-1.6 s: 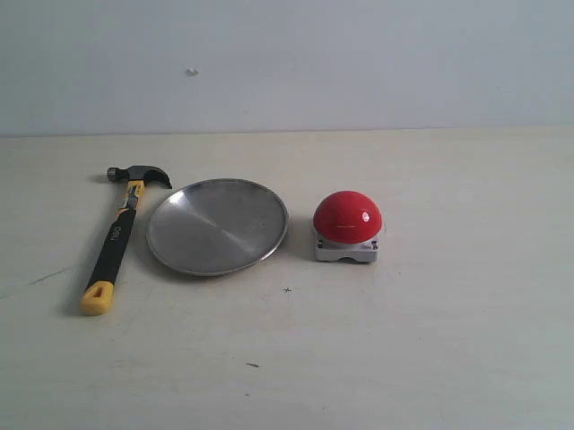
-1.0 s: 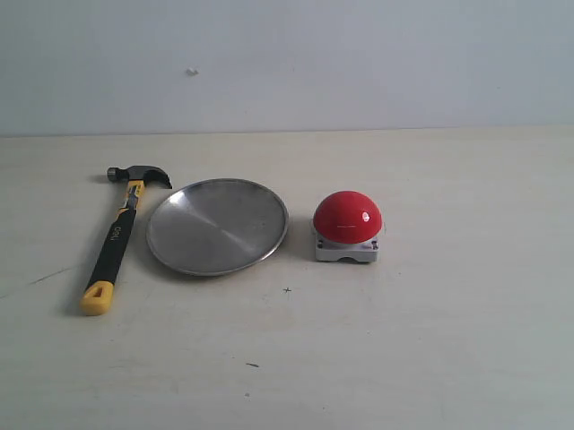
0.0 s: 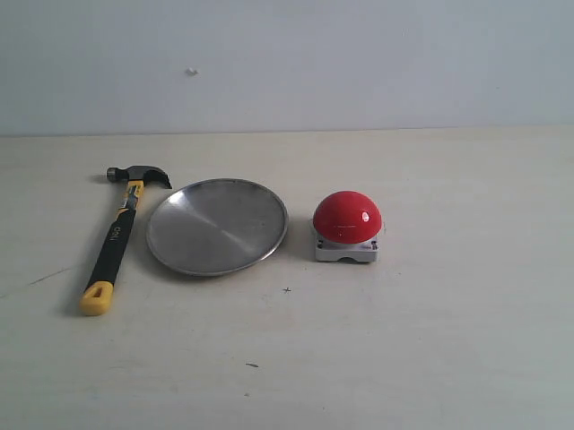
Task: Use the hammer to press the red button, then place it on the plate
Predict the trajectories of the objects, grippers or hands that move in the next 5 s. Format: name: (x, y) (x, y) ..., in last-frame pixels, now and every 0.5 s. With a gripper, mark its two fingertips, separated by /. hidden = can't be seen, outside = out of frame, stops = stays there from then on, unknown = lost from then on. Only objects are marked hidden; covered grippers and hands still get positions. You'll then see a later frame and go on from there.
robot's left gripper: outside outside outside (48, 155)/(55, 155) (90, 177)/(124, 175) (97, 183)/(137, 181) (104, 177)/(143, 178) (114, 191)/(153, 192) (115, 191)/(154, 192) (118, 197)/(156, 197) (116, 196)/(154, 197)

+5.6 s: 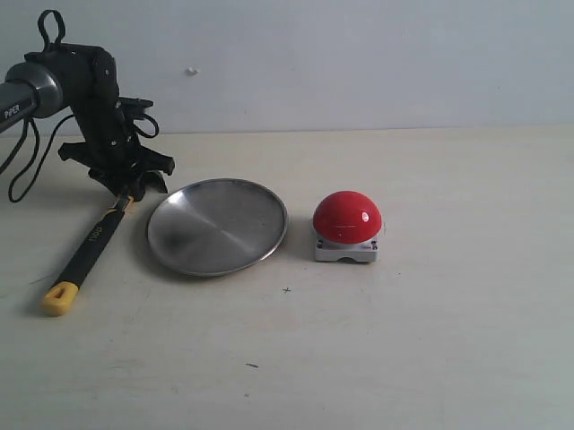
black and yellow claw hammer: (100, 236) (97, 235) (115, 190) (81, 211) (76, 218) (79, 231) (82, 250) (81, 275) (109, 253) (143, 242) (170, 241)
robot's left gripper: (125, 196)/(145, 198) (123, 193)/(143, 196) (131, 138)/(151, 138) (102, 151)/(123, 150) (80, 158)/(100, 155) (93, 168)/(112, 165) (101, 185)/(119, 181) (106, 212)/(122, 206) (125, 189)/(137, 180) (140, 187)/(150, 177) (151, 177)/(158, 163)

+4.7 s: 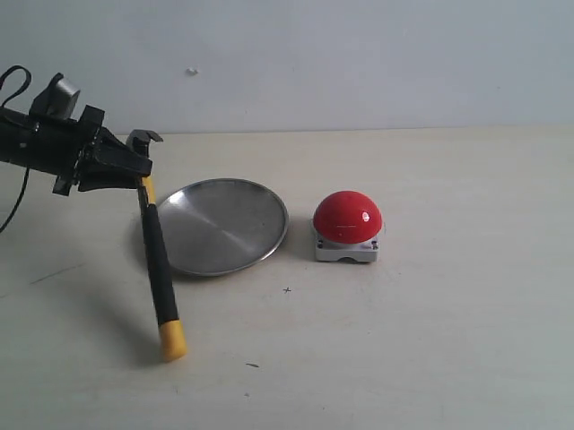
black and yellow claw hammer: (155, 243) (179, 239) (197, 231) (213, 226) (227, 222) (240, 218) stops
robot's left gripper: (148, 180)/(156, 167) (154, 183)/(160, 169) (161, 179)/(167, 164) (185, 165)/(191, 150) (203, 162)/(209, 147) (203, 162)/(209, 147) (203, 158)/(208, 143) (203, 158)/(208, 143) (206, 160)/(212, 146) stops
robot's right gripper: outside outside outside outside outside outside (536, 178)/(540, 177) (393, 236)/(396, 236) (320, 212)/(331, 214) (288, 248)/(317, 237) (248, 269)/(286, 247)

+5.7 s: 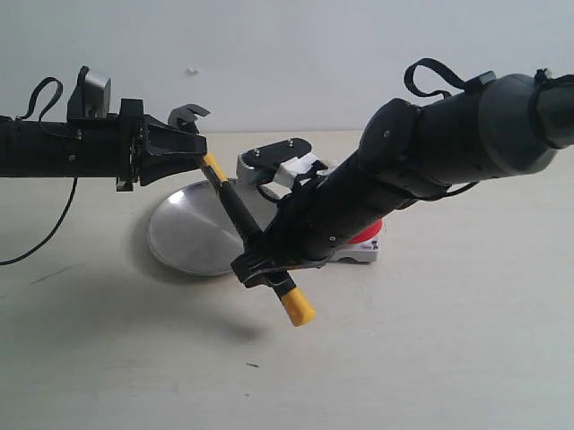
black and yellow claw hammer: (241, 215) (243, 214) (245, 211) (244, 204) (246, 193) (257, 156) (339, 104) (448, 139) (465, 183) (467, 206) (457, 205)
robot's left gripper: (206, 159)/(212, 144) (207, 159)/(213, 145) (207, 158)/(213, 144) (205, 160)/(212, 140) (204, 175)/(215, 148) (183, 160)/(189, 145) (112, 153)/(112, 153) (17, 231)/(17, 231) outside outside outside
robot's right gripper: (242, 281)/(281, 260) (235, 277)/(273, 258) (248, 277)/(264, 267) (245, 265)/(261, 256) (242, 241)/(259, 234) (250, 200)/(268, 195) (333, 151)/(353, 147) (444, 189)/(467, 180) (462, 230)/(485, 221) (465, 252)/(488, 243) (450, 250)/(473, 242)

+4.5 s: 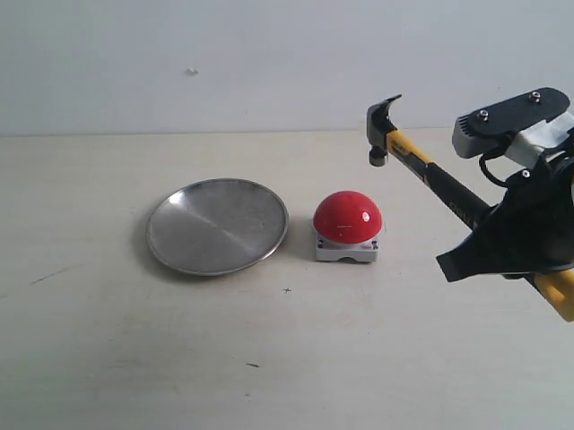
black and yellow claw hammer: (467, 206) (457, 205) (448, 211) (430, 189) (428, 205) (434, 214) (429, 188) (428, 161) (433, 139) (434, 144) (419, 213)
robot's right gripper: (465, 252)/(488, 243) (450, 250)/(473, 242) (443, 261)/(465, 253) (432, 274)/(454, 268) (416, 258)/(437, 250) (428, 229)/(451, 221) (423, 252)/(446, 244) (438, 194)/(461, 187) (425, 230)/(447, 222) (427, 167)/(451, 159) (418, 275)/(438, 266)

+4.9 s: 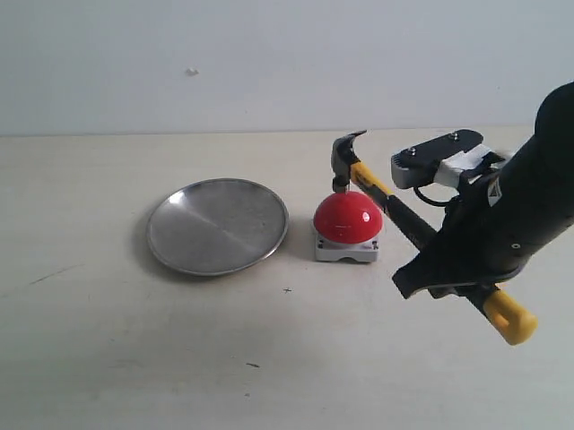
black and yellow claw hammer: (423, 236) (403, 121) (310, 139) (253, 144) (234, 156) (241, 172) (234, 185) (227, 199) (222, 208) (218, 213) (217, 219)
robot's right gripper: (428, 288)/(448, 278) (386, 171)/(408, 168) (291, 185)/(308, 189) (249, 198)/(267, 201) (218, 192)/(234, 200) (212, 199)/(228, 208) (205, 223)/(221, 231) (206, 234)/(222, 242) (193, 234)/(209, 241) (183, 234)/(206, 246) (176, 232)/(211, 249)

